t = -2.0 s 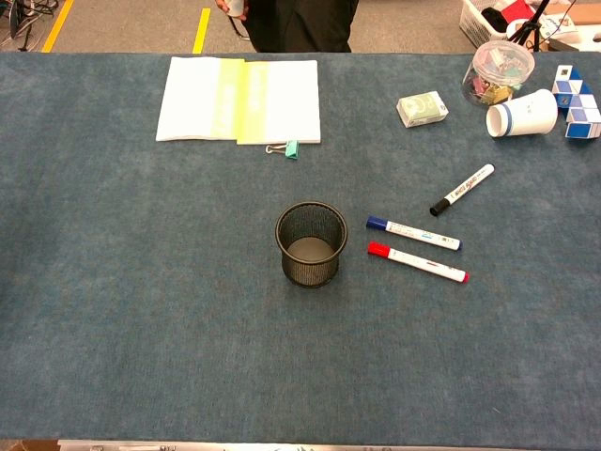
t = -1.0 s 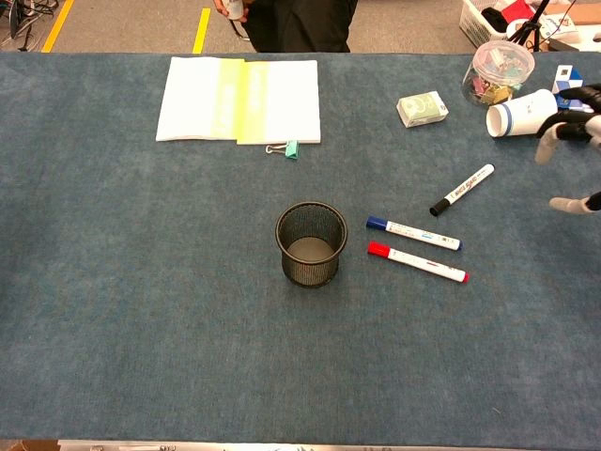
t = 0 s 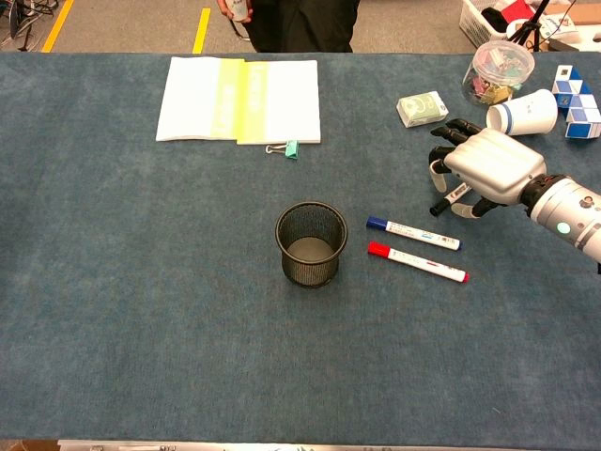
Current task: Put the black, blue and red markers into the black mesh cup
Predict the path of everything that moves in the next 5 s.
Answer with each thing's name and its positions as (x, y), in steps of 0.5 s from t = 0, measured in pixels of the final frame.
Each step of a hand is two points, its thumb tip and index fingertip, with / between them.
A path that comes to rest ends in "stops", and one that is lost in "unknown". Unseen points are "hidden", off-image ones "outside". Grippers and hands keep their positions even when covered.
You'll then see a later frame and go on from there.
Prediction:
black-capped marker: (462, 190) (461, 188) (463, 187) (456, 178) (430, 157) (348, 164) (297, 209) (300, 227) (292, 227) stops
five-fingered robot hand: (454, 208)/(442, 189) (450, 206)/(440, 192) (451, 205)/(444, 193) (443, 193)/(439, 180) (420, 167)/(420, 151) (346, 176)/(347, 153) (294, 220)/(294, 195) (302, 221)/(283, 199) (329, 203)/(300, 158) (425, 194)/(407, 157) (433, 216)/(417, 188)

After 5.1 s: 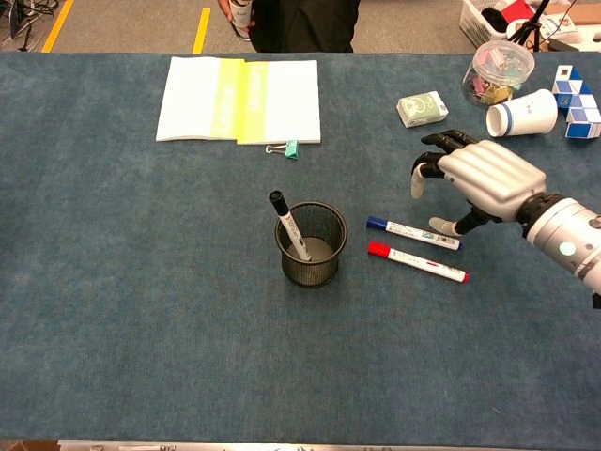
blue-capped marker: (414, 233) (410, 234) (406, 234) (401, 232) (388, 222) (387, 223) (385, 223) (383, 220) (380, 213) (363, 192) (303, 184)
five-fingered robot hand: (432, 222)/(416, 195) (405, 231)/(389, 206) (392, 238)/(378, 214) (385, 236)/(372, 214) (382, 216)/(376, 213) (379, 226)/(369, 215) (372, 230)/(363, 216) (368, 230)/(359, 215) (366, 223)/(359, 212) (348, 198)/(341, 184) (297, 181)/(289, 165)

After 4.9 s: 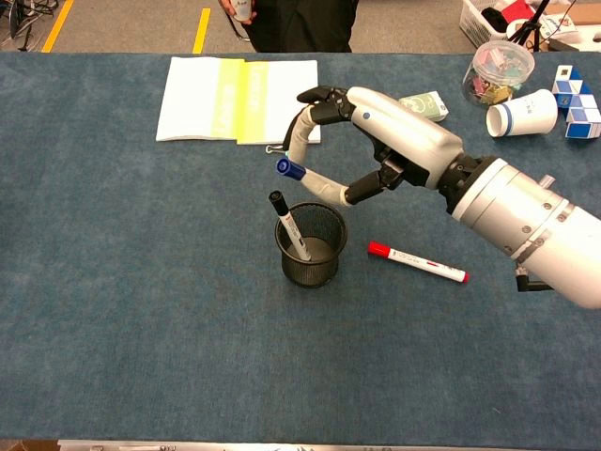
blue-capped marker: (307, 179) (285, 202) (290, 232) (300, 237) stops
five-fingered robot hand: (302, 177)/(295, 161) (277, 199)/(268, 181) (281, 228)/(270, 211) (306, 234)/(269, 166) (411, 226)/(377, 169) (421, 257)/(389, 209) (413, 274)/(383, 235) (401, 270)/(376, 242) (396, 269)/(373, 252) (414, 280)/(384, 253) (435, 281)/(399, 239)

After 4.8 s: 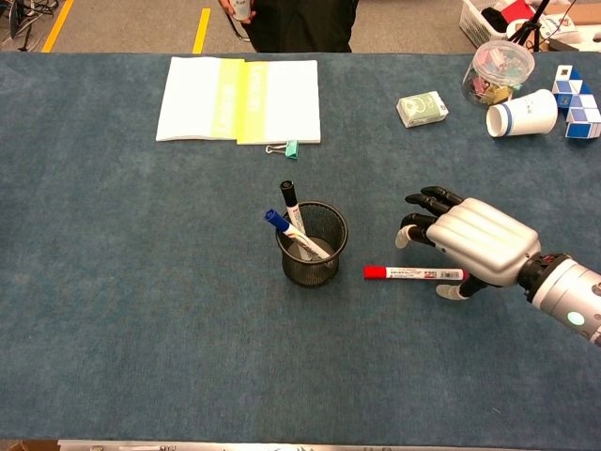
red-capped marker: (416, 273) (408, 265) (408, 265) (408, 265) (409, 266) (403, 255) (400, 239) (352, 228) (308, 223) (295, 240) (295, 245)
five-fingered robot hand: (439, 289)/(400, 246) (430, 269)/(396, 227) (402, 278)/(378, 250) (390, 277)/(373, 258) (385, 277)/(373, 263) (384, 272)/(375, 262) (384, 254)/(374, 241) (336, 236)/(327, 219) (293, 225)/(284, 205) (283, 235)/(267, 211) (309, 219)/(278, 160)

